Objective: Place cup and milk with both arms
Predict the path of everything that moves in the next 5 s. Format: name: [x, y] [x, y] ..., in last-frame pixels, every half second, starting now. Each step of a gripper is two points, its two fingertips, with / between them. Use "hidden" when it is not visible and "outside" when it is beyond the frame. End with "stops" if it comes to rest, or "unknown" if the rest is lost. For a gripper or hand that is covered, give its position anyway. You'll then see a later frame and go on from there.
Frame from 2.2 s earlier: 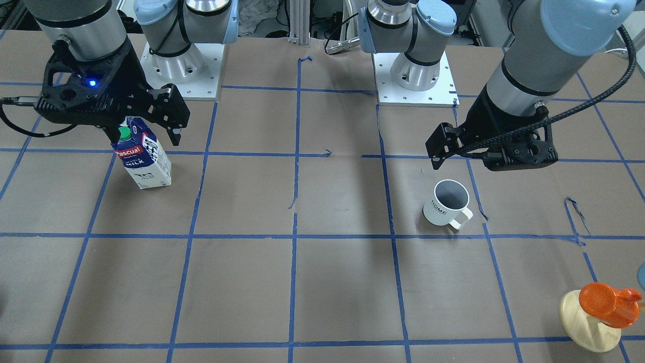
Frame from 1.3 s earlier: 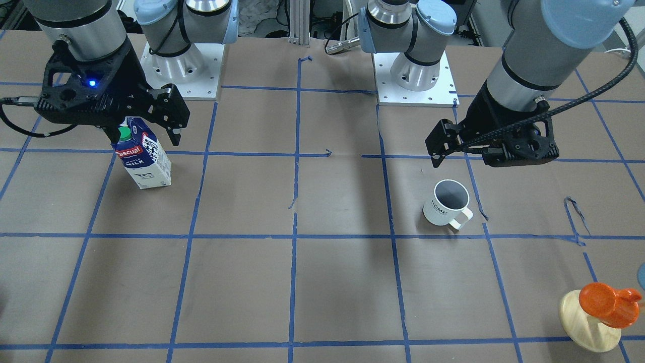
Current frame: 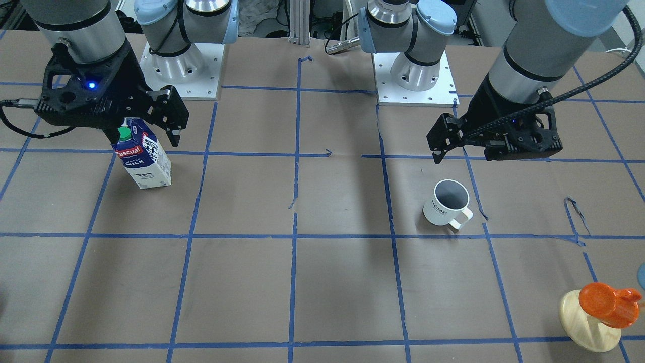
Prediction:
white mug: [447, 204] [447, 204] [447, 204] [447, 204] [447, 204] [447, 204] [447, 204] [448, 205] [451, 210] [429, 229] [403, 250]
robot's left gripper: [484, 157]/[437, 160] [485, 152]/[438, 156] [502, 163]/[457, 168] [514, 175]/[479, 186] [489, 173]/[458, 184] [481, 181]/[451, 191] [476, 185]/[447, 196] [467, 190]/[449, 197] [461, 197]/[460, 197] [461, 215]/[460, 216] [416, 231]/[415, 233]

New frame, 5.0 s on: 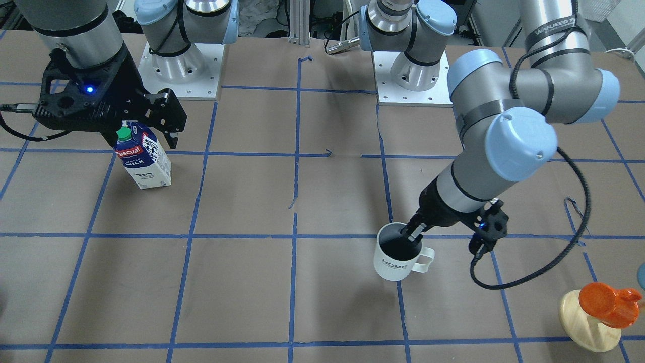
white mug: [400, 252] [342, 260] [319, 266] [304, 270] stops
blue and white milk carton: [143, 154] [143, 154] [143, 154] [143, 154] [143, 154] [143, 154] [143, 154] [141, 163] [137, 179] [150, 200] [204, 232]
robot's left gripper: [409, 232]/[408, 233] [346, 240]/[346, 241] [314, 244]/[313, 246] [307, 249]/[306, 252] [315, 236]/[302, 266] [378, 237]/[353, 268] [473, 222]/[433, 241] [506, 202]/[462, 215] [493, 190]/[448, 200] stops
robot's right gripper: [172, 145]/[118, 142] [172, 145]/[118, 142] [172, 145]/[118, 142] [171, 146]/[117, 143] [140, 149]/[86, 148] [129, 143]/[81, 148] [143, 131]/[102, 136] [139, 132]/[115, 135] [129, 137]/[111, 139] [136, 177]/[117, 179] [194, 223]/[174, 224]

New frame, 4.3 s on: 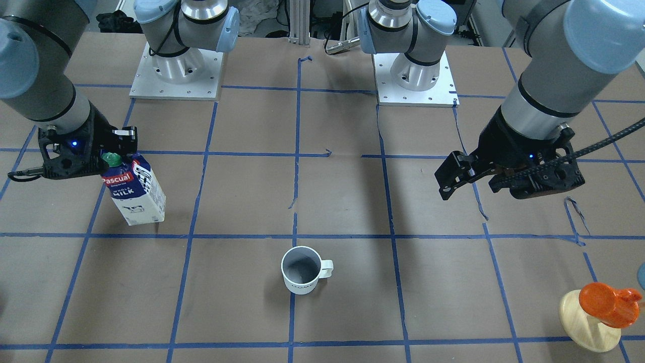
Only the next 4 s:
blue and white milk carton: [134, 190] [187, 222] [239, 253] [255, 251] [253, 256] stops
robot's left gripper: [489, 188]/[445, 196] [490, 190]/[445, 196] [488, 187]/[444, 194] [485, 182]/[441, 188] [486, 176]/[441, 182] [482, 168]/[438, 173] [482, 162]/[437, 167] stops
robot's right gripper: [129, 159]/[111, 161] [172, 217]/[152, 219] [242, 221]/[224, 221] [261, 220]/[244, 219] [266, 226]/[240, 225] [262, 225]/[214, 224] [195, 194]/[142, 190] [176, 144]/[122, 140] [176, 130]/[124, 126]

